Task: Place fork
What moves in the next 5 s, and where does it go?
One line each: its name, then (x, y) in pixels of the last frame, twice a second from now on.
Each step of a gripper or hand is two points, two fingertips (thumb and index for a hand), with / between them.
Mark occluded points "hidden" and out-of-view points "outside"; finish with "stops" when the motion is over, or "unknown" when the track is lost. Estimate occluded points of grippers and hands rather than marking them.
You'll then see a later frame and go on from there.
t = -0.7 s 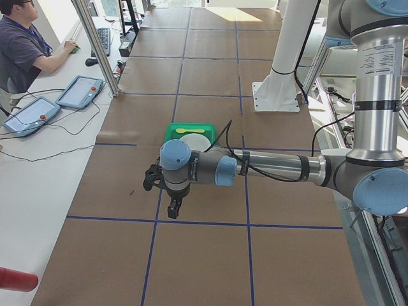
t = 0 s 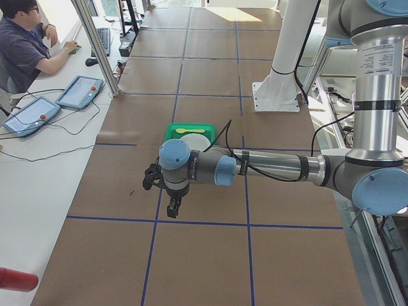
black robot gripper: (171, 217)/(173, 214) (176, 197)/(178, 194) (180, 177)/(182, 174) (185, 157)/(186, 154) (190, 159)/(191, 155) (192, 159)/(194, 156) (193, 159)/(194, 156) (194, 158)/(195, 156) (195, 155)/(196, 154) (192, 157)/(193, 156) (190, 159)/(190, 158)
human hand on the left: (74, 45)/(78, 45) (80, 49)/(85, 50) (86, 53)/(92, 55) (92, 57)/(98, 60) stops
human hand on the right: (48, 38)/(52, 46) (66, 37)/(70, 42) (83, 35)/(88, 37) (99, 33)/(106, 33) stops

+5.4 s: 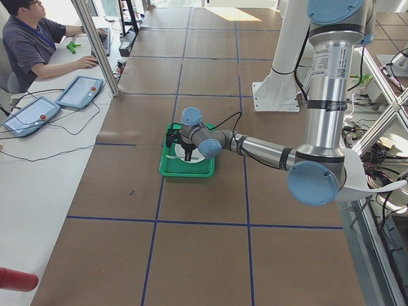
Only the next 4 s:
pale plastic fork: (183, 157) (184, 161) (186, 165) (186, 166) hidden hidden hidden hidden hidden
black robot gripper: (187, 161)/(188, 159) (188, 166)/(189, 164) (189, 171)/(189, 168) (186, 177)/(187, 173) (181, 197)/(182, 193) (176, 217)/(177, 213) (172, 230)/(174, 226) (171, 228)/(172, 224) (170, 227)/(171, 223)
human hand on the left: (92, 57)/(98, 60) (91, 51)/(96, 53) (89, 45)/(94, 46) (50, 14)/(48, 9) (65, 31)/(67, 28) (81, 47)/(85, 48) (91, 59)/(98, 61) stops

